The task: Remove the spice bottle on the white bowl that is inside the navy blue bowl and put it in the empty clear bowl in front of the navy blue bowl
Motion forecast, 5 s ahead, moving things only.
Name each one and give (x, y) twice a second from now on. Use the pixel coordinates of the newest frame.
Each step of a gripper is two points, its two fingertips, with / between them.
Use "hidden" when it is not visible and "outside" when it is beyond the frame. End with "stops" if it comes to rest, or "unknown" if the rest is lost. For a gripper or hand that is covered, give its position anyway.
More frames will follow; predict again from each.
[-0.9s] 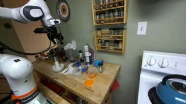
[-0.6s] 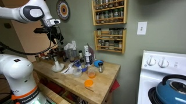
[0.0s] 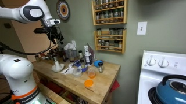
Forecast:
gripper: (63, 44)/(56, 44) (63, 44)/(56, 44) (63, 44)/(56, 44) (63, 44)/(56, 44) (64, 43)/(57, 43) (67, 42)/(60, 42) (74, 50)/(67, 49) (76, 54)/(69, 53) (79, 56)/(71, 55) (82, 59)/(75, 58) (85, 61)/(78, 59)

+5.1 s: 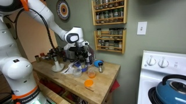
glass spice bottle with black cap: (83, 64) (83, 64) (83, 64) (82, 64) (82, 63) (78, 62) (73, 60) (72, 64) (74, 66) (75, 66) (76, 68)
gripper: (85, 61)/(79, 59) (85, 61)/(79, 60) (85, 62)/(78, 61) (84, 63)/(79, 62) (83, 62)/(79, 62) (81, 59)/(77, 58) (75, 59)/(71, 57) (74, 63)/(70, 62) (76, 64)/(72, 62) (77, 64)/(73, 62) (78, 66)/(74, 64)

